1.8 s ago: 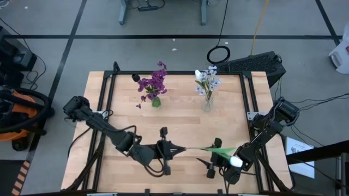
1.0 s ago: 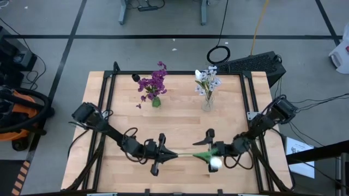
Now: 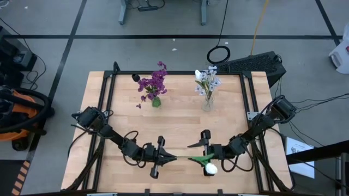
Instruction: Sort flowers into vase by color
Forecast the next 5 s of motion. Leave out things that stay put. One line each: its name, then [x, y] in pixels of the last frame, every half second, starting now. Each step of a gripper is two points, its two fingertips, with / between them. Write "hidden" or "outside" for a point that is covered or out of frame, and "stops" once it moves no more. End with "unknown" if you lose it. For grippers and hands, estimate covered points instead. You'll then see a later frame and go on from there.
white tulip: [201, 161] [200, 157] [199, 154] [203, 144] [218, 121] [226, 108] [231, 98] [237, 92] [236, 90] [232, 91] [230, 93]
robot's left gripper: [176, 158]/[176, 159] [177, 158]/[177, 159] [177, 157]/[177, 158] [177, 145]/[178, 154] [172, 133]/[177, 142] [184, 137]/[185, 148] [185, 136]/[185, 146] [185, 135]/[185, 145] stops
robot's right gripper: [188, 158]/[188, 147] [188, 155]/[188, 151] [188, 153]/[188, 153] [192, 142]/[192, 142] [211, 119]/[211, 119] [223, 103]/[223, 103] [226, 99]/[226, 99] [238, 87]/[238, 87] [234, 90]/[234, 90] [231, 90]/[231, 90] [229, 92]/[229, 92]

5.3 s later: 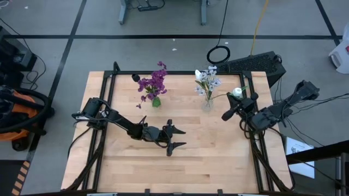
white tulip: [229, 94] [226, 93] [222, 94] [219, 95] [217, 96] [217, 96] [218, 96] [219, 94] [222, 85] [226, 87] [226, 87]
robot's left gripper: [186, 133]/[186, 143] [186, 133]/[186, 143] [186, 134]/[186, 144] [186, 135]/[186, 144] [186, 134]/[186, 144] [186, 135]/[186, 144] [185, 135]/[185, 145] [185, 135]/[185, 145] [185, 139]/[185, 149] [184, 144]/[183, 154] [176, 146]/[175, 157]
robot's right gripper: [228, 93]/[228, 93] [224, 92]/[224, 92] [221, 93]/[222, 92] [216, 94]/[217, 94] [214, 94]/[215, 94] [213, 94]/[214, 94] [209, 99]/[213, 97] [215, 105]/[221, 100] [217, 121]/[221, 115] [216, 133]/[218, 126] [213, 143]/[213, 136]

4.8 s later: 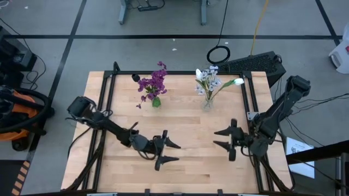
pale blue flower sprig: [209, 83] [209, 83] [209, 83] [208, 81] [212, 79] stops
robot's left gripper: [181, 148]/[180, 159] [170, 144]/[170, 156] [173, 133]/[174, 144] [173, 132]/[174, 144] [172, 133]/[173, 144] [172, 133]/[173, 144] [172, 133]/[173, 145] [172, 134]/[173, 145] [173, 131]/[174, 142] [174, 139]/[175, 147] [164, 147]/[164, 147]
robot's right gripper: [213, 141]/[214, 133] [213, 132]/[214, 129] [212, 102]/[216, 100] [209, 91]/[213, 88] [214, 85]/[214, 85] [216, 87]/[216, 87] [213, 92]/[216, 90] [214, 107]/[219, 102] [213, 135]/[214, 131] [206, 141]/[206, 140] [209, 144]/[209, 144]

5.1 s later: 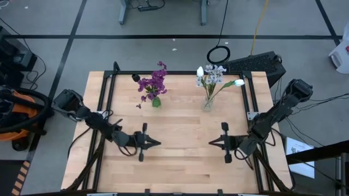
robot's left gripper: [161, 145]/[161, 145] [153, 138]/[153, 138] [149, 137]/[149, 137] [150, 133]/[150, 133] [148, 130]/[148, 130] [147, 128]/[147, 128] [146, 127]/[146, 127] [146, 127]/[146, 127] [146, 124]/[146, 124] [142, 123]/[142, 123] [140, 122]/[140, 122]
robot's right gripper: [209, 143]/[209, 143] [210, 142]/[210, 142] [212, 140]/[212, 140] [213, 137]/[213, 137] [214, 137]/[214, 137] [215, 134]/[215, 134] [219, 131]/[219, 131] [218, 127]/[218, 127] [220, 124]/[220, 124] stops

